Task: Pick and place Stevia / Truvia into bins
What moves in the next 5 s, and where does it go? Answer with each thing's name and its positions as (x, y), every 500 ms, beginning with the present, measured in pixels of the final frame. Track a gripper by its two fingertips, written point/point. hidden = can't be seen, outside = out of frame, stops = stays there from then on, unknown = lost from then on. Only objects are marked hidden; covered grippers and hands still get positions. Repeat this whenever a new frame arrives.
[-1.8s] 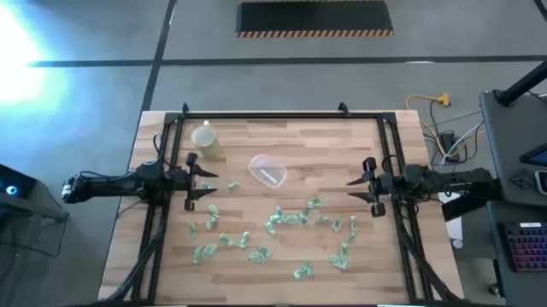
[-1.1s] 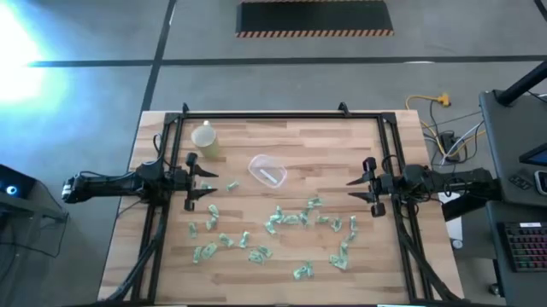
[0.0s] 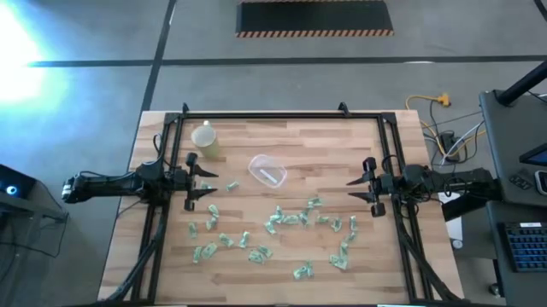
robot's left gripper: (219, 179)/(219, 190) (219, 179)/(219, 190) (219, 179)/(219, 190) (216, 175)/(214, 186) (214, 168)/(214, 180) (222, 182)/(220, 193) (233, 172)/(235, 182) (233, 174)/(235, 184) (227, 177)/(230, 187) (230, 180)/(233, 189) (231, 184)/(232, 187)

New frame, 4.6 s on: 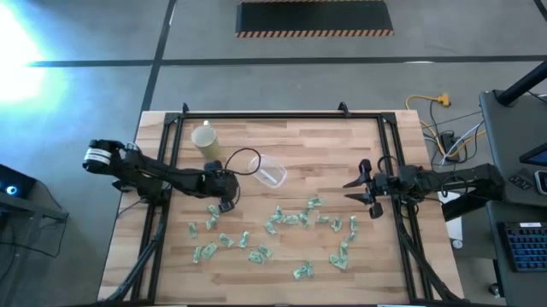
green sweetener packet: (315, 202) (315, 202) (315, 202) (315, 202) (315, 202) (315, 202) (315, 202) (315, 202) (315, 202) (313, 200) (305, 187)
robot's left gripper: (230, 180)/(233, 189) (231, 185)/(232, 186) (239, 182)/(239, 182) (253, 172)/(253, 172) (257, 164)/(257, 164) (260, 162)/(260, 165) (261, 165)/(261, 172) (258, 177)/(257, 185) (255, 189)/(254, 197) (255, 191)/(254, 199) (249, 188)/(249, 196)
robot's right gripper: (344, 195)/(342, 188) (342, 196)/(341, 189) (342, 196)/(341, 189) (342, 195)/(341, 188) (341, 192)/(340, 185) (341, 192)/(340, 185) (336, 197)/(335, 190) (325, 199)/(325, 192) (319, 202)/(319, 195) (318, 202)/(318, 199) (314, 192)/(314, 192)

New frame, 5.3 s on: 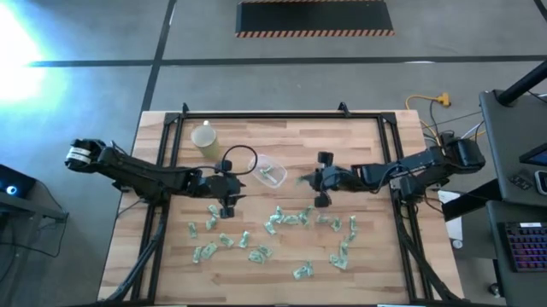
green sweetener packet: (300, 180) (281, 174) (274, 173) (271, 175) stops
robot's left gripper: (245, 186)/(246, 194) (243, 197)/(244, 204) (242, 203)/(243, 210) (239, 201)/(239, 208) (213, 188)/(216, 195) (206, 185)/(208, 192) (208, 185)/(210, 191) (209, 187)/(211, 193) (210, 190)/(210, 191) (221, 191)/(221, 191) (218, 188)/(219, 192)
robot's right gripper: (304, 176)/(304, 176) (285, 171)/(285, 171) (272, 171)/(272, 171) (274, 173)/(274, 166) (284, 183)/(283, 175) (287, 194)/(285, 187) (287, 198)/(285, 191) stops

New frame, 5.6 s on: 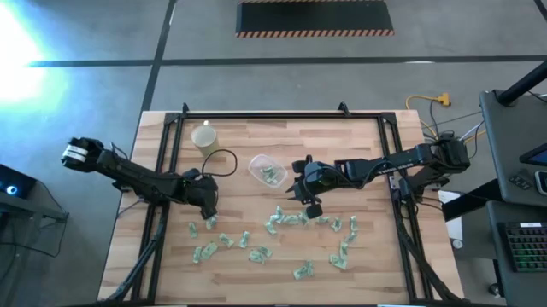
robot's left gripper: (210, 191)/(214, 198) (212, 195)/(212, 196) (237, 183)/(237, 183) (242, 166)/(243, 167) (256, 166)/(256, 167) (267, 163)/(267, 164) (266, 160)/(267, 167) (257, 166)/(257, 175) (254, 176)/(255, 185) (254, 181)/(254, 191) (254, 182)/(254, 191)
robot's right gripper: (288, 198)/(287, 193) (288, 198)/(287, 193) (291, 199)/(290, 194) (295, 203)/(294, 200) (296, 204)/(296, 201) (298, 205)/(298, 201) (300, 206)/(299, 203) (308, 213)/(308, 209) (309, 211)/(308, 203) stops

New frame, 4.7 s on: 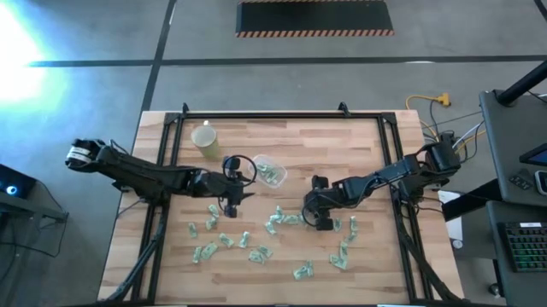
green sweetener packet: (303, 217) (306, 212) (302, 195) (290, 175) (285, 168) (275, 168) (274, 173) stops
robot's left gripper: (254, 182)/(254, 191) (254, 182)/(254, 191) (252, 183)/(252, 192) (246, 194)/(246, 203) (243, 208)/(243, 217) (243, 211)/(243, 220) (242, 213)/(242, 222) (243, 214)/(243, 223) (245, 224)/(244, 233) (249, 232)/(247, 241) (247, 232)/(246, 241)
robot's right gripper: (311, 210)/(310, 204) (310, 206)/(310, 206) (303, 186)/(303, 186) (296, 168)/(296, 168) (289, 163)/(289, 163) (279, 164)/(279, 164) (278, 168)/(278, 168) (278, 171)/(278, 165) (290, 185)/(289, 179) stops

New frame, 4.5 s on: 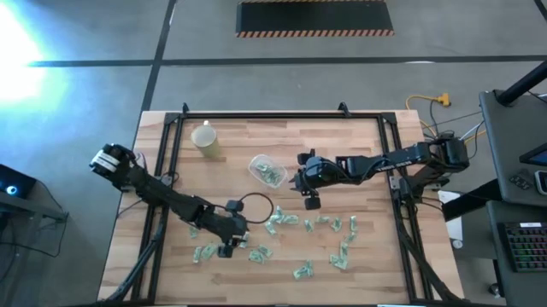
green sweetener packet: (244, 240) hidden hidden hidden hidden hidden (266, 169) (268, 172) stops
robot's left gripper: (249, 232)/(247, 241) (247, 232)/(246, 241) (247, 235)/(246, 237) (251, 226)/(251, 226) (255, 192)/(255, 192) (261, 170)/(262, 170) (264, 164)/(264, 165) (265, 166)/(265, 166) (264, 160)/(265, 166) (258, 162)/(259, 169) (255, 167)/(256, 174)
robot's right gripper: (291, 188)/(290, 183) (291, 188)/(290, 183) (292, 188)/(291, 184) (293, 188)/(292, 184) (296, 198)/(296, 195) (298, 210)/(297, 206) (297, 210)/(297, 207) (298, 212)/(297, 209) (305, 212)/(304, 209) (314, 213)/(314, 210) (321, 219)/(321, 216)

